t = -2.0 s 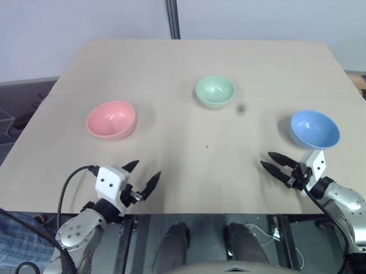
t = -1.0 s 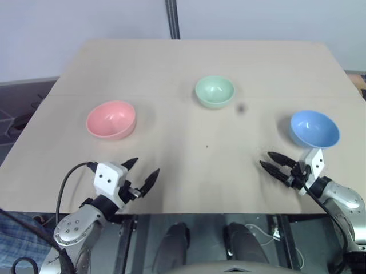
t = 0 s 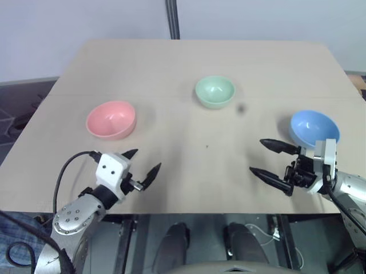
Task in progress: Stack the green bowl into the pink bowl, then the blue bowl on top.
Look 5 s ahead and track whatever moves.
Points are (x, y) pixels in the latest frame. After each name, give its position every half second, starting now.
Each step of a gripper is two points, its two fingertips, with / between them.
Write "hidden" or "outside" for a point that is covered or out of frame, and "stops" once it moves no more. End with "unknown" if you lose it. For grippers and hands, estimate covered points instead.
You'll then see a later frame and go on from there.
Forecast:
pink bowl: (112, 120) (112, 120) (112, 120) (112, 120) (137, 117) (162, 125) (188, 132) (198, 135) (198, 137) stops
left gripper: (138, 149)/(161, 163) (107, 137)/(131, 153) (99, 122)/(122, 139) (112, 126)/(128, 140) (143, 129)/(151, 137) (166, 129)/(169, 145) (188, 129)/(187, 152) (179, 123)/(184, 148) (138, 121)/(154, 141) (101, 118)/(126, 132) (104, 120)/(128, 136)
right gripper: (260, 140)/(249, 167) (257, 142)/(248, 169) (256, 140)/(248, 170) (259, 139)/(250, 168) (261, 139)/(252, 168) (261, 139)/(251, 168) (261, 139)/(251, 168) (260, 137)/(250, 166) (258, 132)/(248, 159) (254, 120)/(242, 146) (238, 84)/(224, 107)

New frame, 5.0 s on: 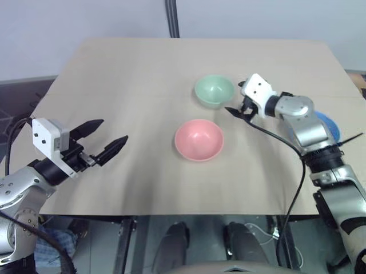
green bowl: (215, 92) (212, 91) (210, 90) (207, 84) (201, 84) (195, 138) (200, 138) stops
blue bowl: (314, 130) (313, 128) (310, 127) (309, 126) (309, 126) (309, 126) (314, 130) (314, 130) (315, 129) (319, 123) (253, 104)
left gripper: (104, 120)/(128, 136) (135, 128)/(153, 149) (129, 127)/(148, 147) (126, 126)/(146, 146) (128, 125)/(148, 145) (136, 120)/(154, 140) (145, 117)/(161, 139) (169, 110)/(180, 135) (173, 111)/(183, 136) (170, 114)/(181, 138) (165, 116)/(177, 140)
right gripper: (238, 84)/(224, 107) (215, 87)/(202, 104) (210, 94)/(202, 109) (203, 97)/(199, 105) (196, 102)/(195, 109) (194, 143)/(197, 160) (248, 112)/(244, 128) (293, 110)/(283, 120) (297, 122)/(288, 136) (297, 122)/(292, 128) (250, 117)/(237, 125)

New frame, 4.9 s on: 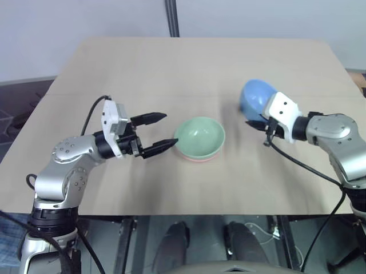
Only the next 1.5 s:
blue bowl: (262, 102) (214, 113) (207, 124) (200, 135)
left gripper: (167, 115)/(178, 139) (157, 122)/(170, 144) (147, 130)/(162, 150) (136, 138)/(154, 156)
right gripper: (259, 114)/(245, 122) (214, 130)/(208, 139) (235, 134)/(229, 146) (255, 138)/(250, 153)

